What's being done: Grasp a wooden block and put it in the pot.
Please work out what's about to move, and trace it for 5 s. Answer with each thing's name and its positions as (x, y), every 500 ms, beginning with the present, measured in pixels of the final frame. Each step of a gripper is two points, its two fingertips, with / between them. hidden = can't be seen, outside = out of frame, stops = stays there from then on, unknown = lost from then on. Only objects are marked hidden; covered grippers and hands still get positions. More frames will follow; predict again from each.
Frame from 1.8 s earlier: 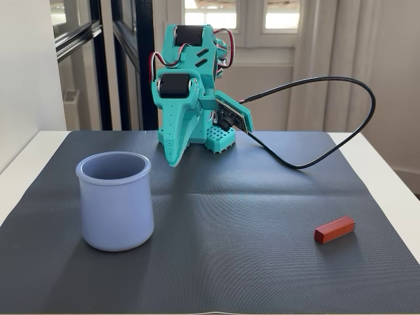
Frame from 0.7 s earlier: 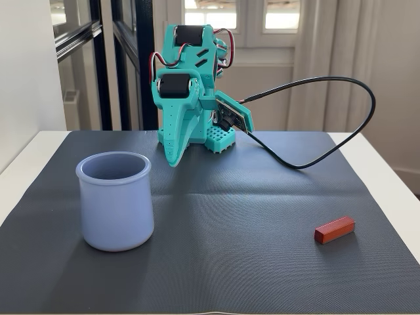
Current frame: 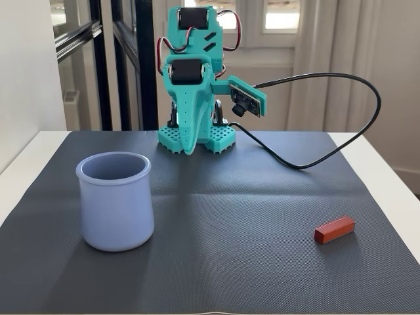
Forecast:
gripper: (187, 152)/(187, 152) (251, 133)/(252, 132) (306, 142)/(309, 142) (360, 168)/(371, 167) (370, 181)/(381, 181) (335, 182)/(345, 182) (344, 206)/(354, 207) (351, 203)/(362, 203) (351, 220)/(363, 222) (348, 223)/(359, 226) (338, 221)/(349, 224)

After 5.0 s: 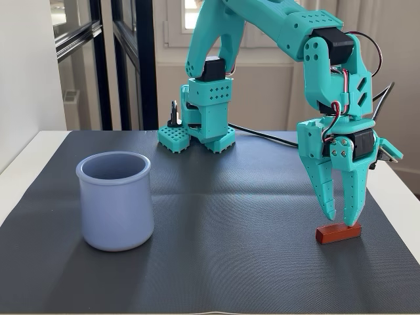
red wooden block: (339, 232) (339, 232) (334, 232) (330, 231) (324, 217) (283, 168) (176, 154) (112, 145) hidden hidden hidden
gripper: (338, 221)/(349, 224) (334, 225)/(344, 228) (336, 225)/(346, 229) (337, 230)/(347, 234) (339, 227)/(344, 229) (286, 169)/(289, 169) (162, 154)/(161, 153) (121, 155)/(118, 154) (123, 157)/(119, 157) (144, 131)/(144, 131) (182, 136)/(181, 136)

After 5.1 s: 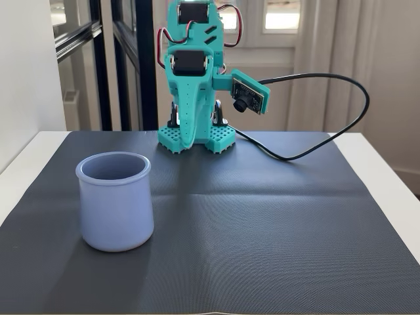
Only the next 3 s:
gripper: (188, 145)/(188, 145) (197, 165)/(197, 165) stops

